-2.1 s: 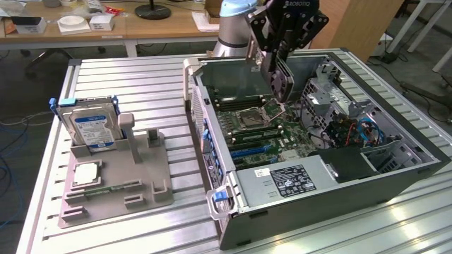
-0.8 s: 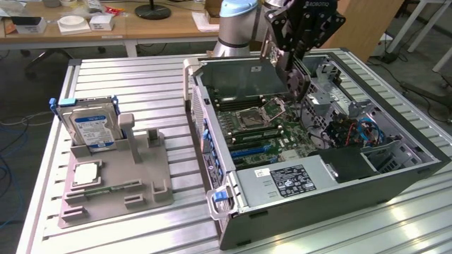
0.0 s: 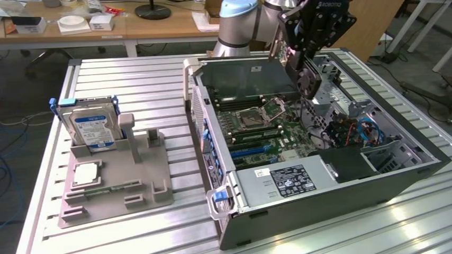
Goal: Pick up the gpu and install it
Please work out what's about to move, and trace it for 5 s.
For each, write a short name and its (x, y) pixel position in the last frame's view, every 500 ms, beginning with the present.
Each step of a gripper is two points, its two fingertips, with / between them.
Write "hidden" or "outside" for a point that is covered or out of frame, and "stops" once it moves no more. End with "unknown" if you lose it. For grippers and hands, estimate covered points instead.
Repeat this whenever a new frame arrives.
graphics card with black fan: (298, 66) (304, 65) (308, 65) (310, 65) (312, 64) stops
gripper: (302, 67)/(294, 68) (308, 67)/(300, 67) (314, 66)/(307, 67) (319, 66)/(311, 66) stops

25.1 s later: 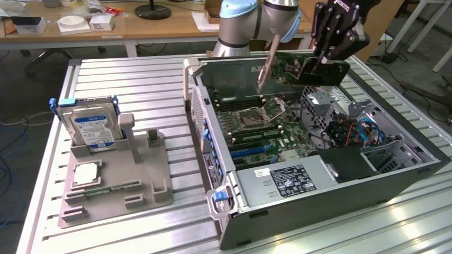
graphics card with black fan: (306, 68) (306, 69) (307, 70) (307, 71) (308, 72) (309, 73) (305, 74) (303, 76) (301, 77) (300, 80) (299, 81)
gripper: (313, 68)/(316, 74) (313, 68)/(317, 74) (313, 69)/(317, 74) (313, 69)/(317, 74) (316, 69)/(321, 74) (316, 70)/(320, 75) (314, 71)/(318, 76) (310, 73)/(314, 78) (309, 74)/(313, 80) (308, 77)/(312, 82) (307, 79)/(311, 84)

